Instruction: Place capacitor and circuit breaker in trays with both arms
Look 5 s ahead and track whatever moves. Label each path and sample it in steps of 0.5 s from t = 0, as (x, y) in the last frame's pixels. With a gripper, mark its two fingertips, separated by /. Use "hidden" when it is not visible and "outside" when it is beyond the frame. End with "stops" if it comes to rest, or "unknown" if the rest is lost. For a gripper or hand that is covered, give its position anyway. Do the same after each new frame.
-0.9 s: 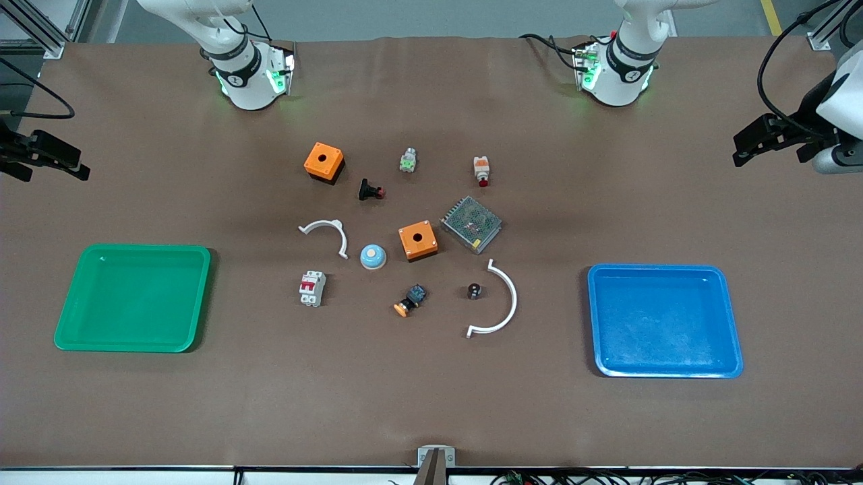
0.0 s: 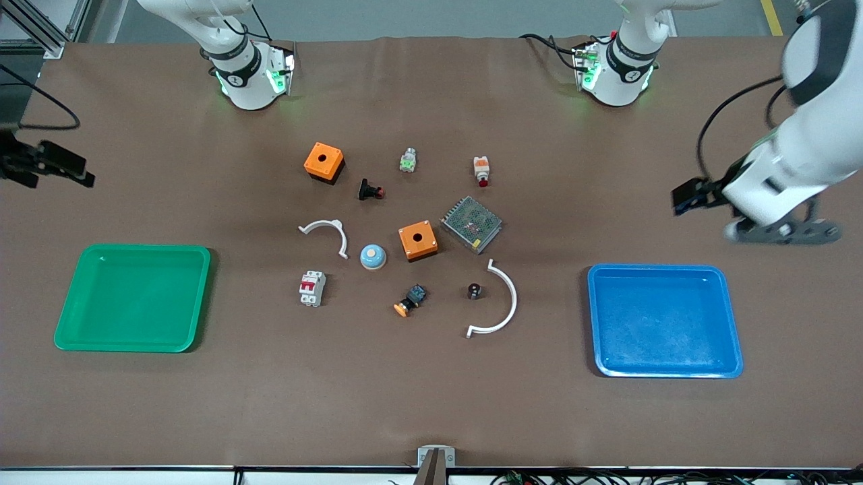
white circuit breaker with red switches: (311, 288) (311, 288) (311, 288) (311, 288) (311, 289) (311, 289) (275, 302) (190, 305) (134, 298) (126, 294) (128, 294)
small black capacitor: (473, 291) (473, 291) (473, 291) hidden hidden hidden hidden (573, 337) (626, 339) (658, 333) (661, 329)
robot's left gripper: (680, 209)/(733, 210) (555, 268)/(600, 268) (485, 296)/(523, 295) (460, 293)/(490, 292) (463, 292)/(488, 291) (464, 289)/(480, 288) (471, 300)/(484, 300) (541, 328)/(555, 326) (639, 342)/(654, 339) (645, 333)/(658, 330) (653, 330)/(672, 327)
robot's right gripper: (38, 183)/(90, 182) (96, 241)/(142, 241) (220, 257)/(259, 257) (278, 269)/(315, 270) (286, 287)/(321, 290) (304, 289)/(327, 291) (282, 298)/(296, 301) (176, 310)/(191, 313) (124, 295)/(139, 296) (115, 294)/(130, 295) (96, 298)/(133, 298)

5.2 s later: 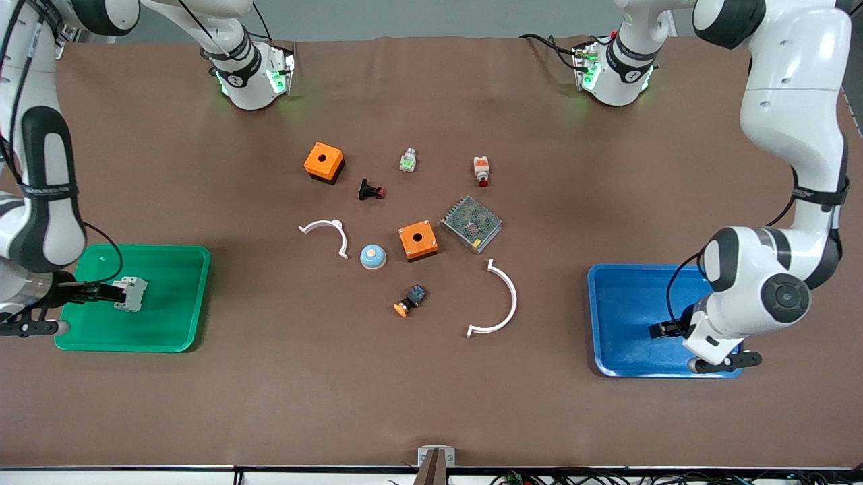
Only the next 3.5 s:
robot's left gripper: (655, 334)/(686, 329) (710, 316)/(758, 309) (757, 226)/(818, 218) (756, 174)/(820, 167) (750, 168)/(811, 165) (746, 168)/(807, 165) stops
robot's right gripper: (85, 300)/(123, 299) (101, 293)/(141, 293) (101, 266)/(144, 266) (69, 234)/(117, 233) (64, 234)/(112, 233) (35, 207)/(86, 207) (23, 169)/(76, 168) (32, 159)/(84, 157)

